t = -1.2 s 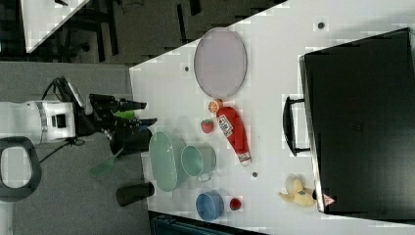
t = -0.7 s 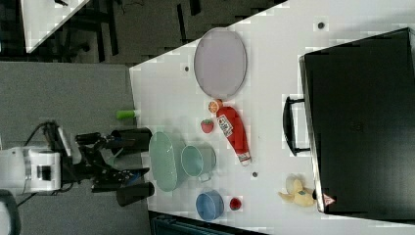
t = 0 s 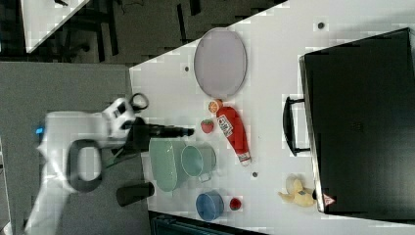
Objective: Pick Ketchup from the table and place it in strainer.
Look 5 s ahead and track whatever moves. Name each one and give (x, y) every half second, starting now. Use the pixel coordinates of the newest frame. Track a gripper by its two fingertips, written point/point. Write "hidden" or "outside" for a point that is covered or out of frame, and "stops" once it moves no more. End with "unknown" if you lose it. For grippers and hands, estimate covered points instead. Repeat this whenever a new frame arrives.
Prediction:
red ketchup bottle: (233, 134) (233, 134) (233, 134) (233, 134) (230, 133) (191, 129) (146, 124) (138, 146) (145, 156) (158, 157) (168, 159)
black robot gripper: (184, 132)/(194, 132) (211, 130)/(220, 132) (223, 129)/(231, 130) (235, 127)/(242, 129) (236, 128)/(242, 130) (197, 124)/(203, 125) (150, 119)/(157, 119) (142, 144)/(149, 144) (145, 153)/(152, 154) (153, 154)/(159, 153) (151, 149)/(158, 150)

